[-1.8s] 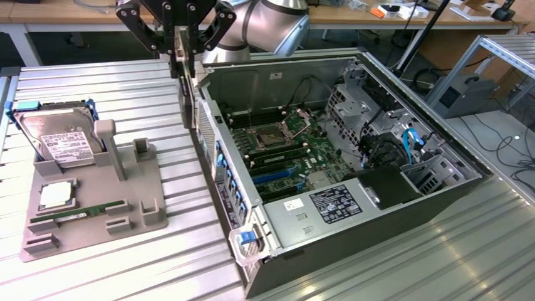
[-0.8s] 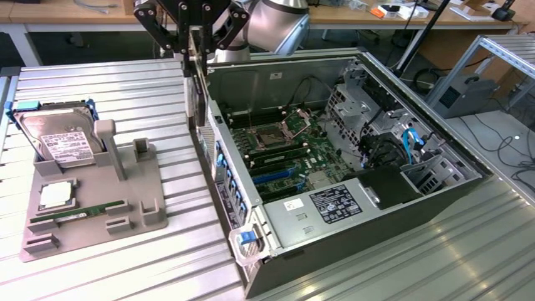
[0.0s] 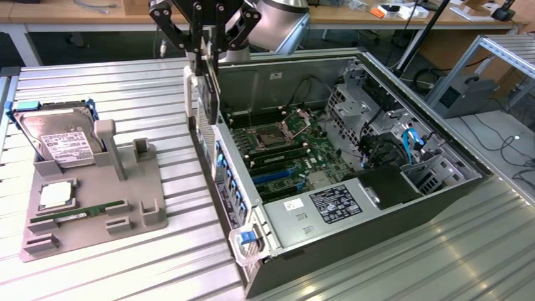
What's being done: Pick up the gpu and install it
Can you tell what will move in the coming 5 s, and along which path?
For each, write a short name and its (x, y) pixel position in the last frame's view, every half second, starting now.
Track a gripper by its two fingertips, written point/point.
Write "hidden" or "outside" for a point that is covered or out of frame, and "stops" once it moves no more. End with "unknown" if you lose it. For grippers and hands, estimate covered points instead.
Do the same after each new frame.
graphics card: (211, 79) (217, 79) (224, 78) (230, 77) (238, 77) (243, 76) (245, 76) (248, 76) (252, 75) (256, 75) (259, 75)
gripper: (214, 71)/(202, 71) (219, 70)/(208, 71) (227, 70)/(215, 70) (232, 69)/(221, 70) (240, 69)/(229, 69) (243, 68)/(232, 69) (245, 68)/(234, 69) (249, 68)/(238, 68) (253, 68)/(242, 68) (256, 67)/(246, 68) (259, 67)/(249, 68)

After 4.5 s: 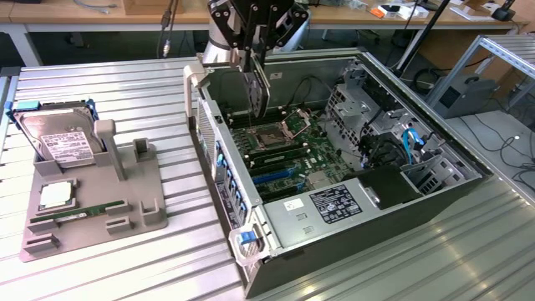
graphics card: (256, 75) (259, 75) (263, 75) (266, 75) (270, 74) (276, 73) (288, 73) (300, 72) (309, 72) (316, 72) (321, 71)
gripper: (256, 67)/(246, 68) (259, 67)/(249, 68) (263, 67)/(252, 67) (266, 67)/(256, 67) (270, 66)/(260, 67) (278, 66)/(268, 66) (290, 65)/(280, 66) (303, 65)/(294, 66) (314, 65)/(305, 65) (319, 65)/(311, 65) (326, 65)/(317, 65)

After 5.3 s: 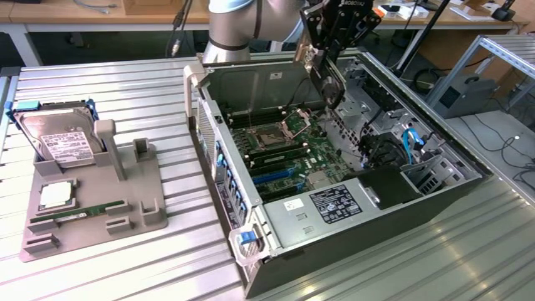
graphics card: (324, 71) (326, 72) (328, 72) (328, 76) (327, 82) (327, 84) (328, 86) (329, 89) (330, 92) (330, 95) (330, 100)
gripper: (329, 65)/(320, 65) (332, 65)/(323, 65) (333, 65)/(324, 65) (331, 72)/(323, 73) (330, 78)/(322, 79) (330, 81)/(322, 82) (330, 84)/(323, 84) (332, 86)/(325, 87) (334, 89)/(327, 90) (334, 93)/(327, 94) (334, 98)/(327, 99)

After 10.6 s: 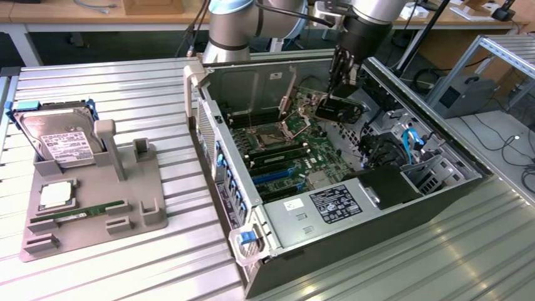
graphics card: (323, 105) (323, 105) (322, 106) (322, 106) (322, 107) (321, 109) (321, 111) (320, 113) stops
gripper: (328, 99)/(329, 105) (328, 99)/(329, 105) (327, 99)/(329, 105) (327, 100)/(330, 105) (326, 100)/(330, 106) (324, 102)/(328, 107) (322, 105)/(327, 111) stops

